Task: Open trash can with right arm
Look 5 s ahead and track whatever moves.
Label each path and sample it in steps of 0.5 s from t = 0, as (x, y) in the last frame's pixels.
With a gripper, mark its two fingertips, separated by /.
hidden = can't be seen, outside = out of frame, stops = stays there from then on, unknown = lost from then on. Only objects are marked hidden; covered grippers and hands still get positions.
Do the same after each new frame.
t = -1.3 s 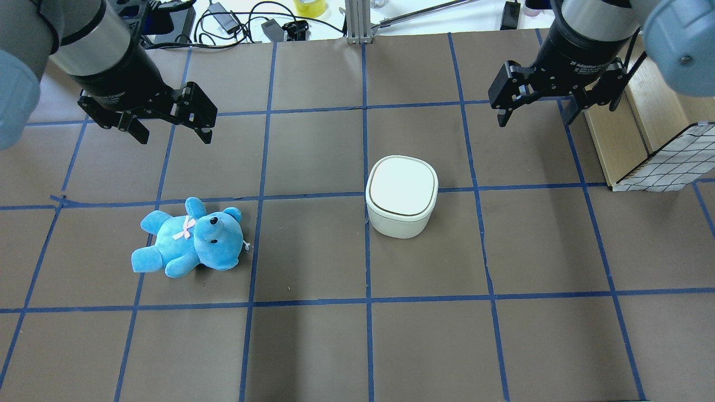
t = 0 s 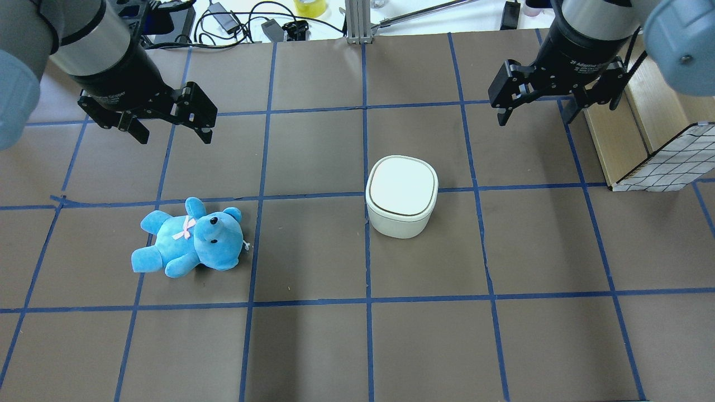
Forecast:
robot's right gripper: (503, 120)/(564, 119) (503, 120)/(563, 118) (460, 128)/(509, 131) (436, 153)/(437, 153) (427, 155)/(427, 155) (422, 169)/(422, 169) (424, 176)/(424, 176) (429, 168)/(429, 168) (446, 151)/(446, 151) (480, 131)/(480, 131) (493, 123)/(498, 122)

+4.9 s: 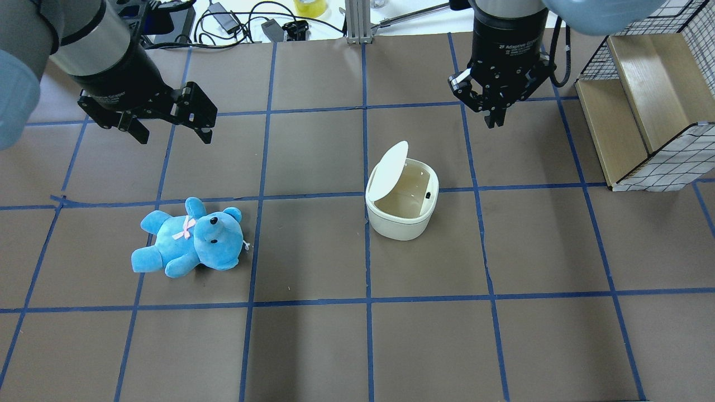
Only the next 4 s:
robot's right gripper: (493, 123)/(496, 123) (486, 118)/(524, 109) (489, 105)/(547, 88) (505, 88)/(568, 78) (497, 90)/(558, 83) (491, 96)/(550, 89) (492, 90)/(551, 83) stops

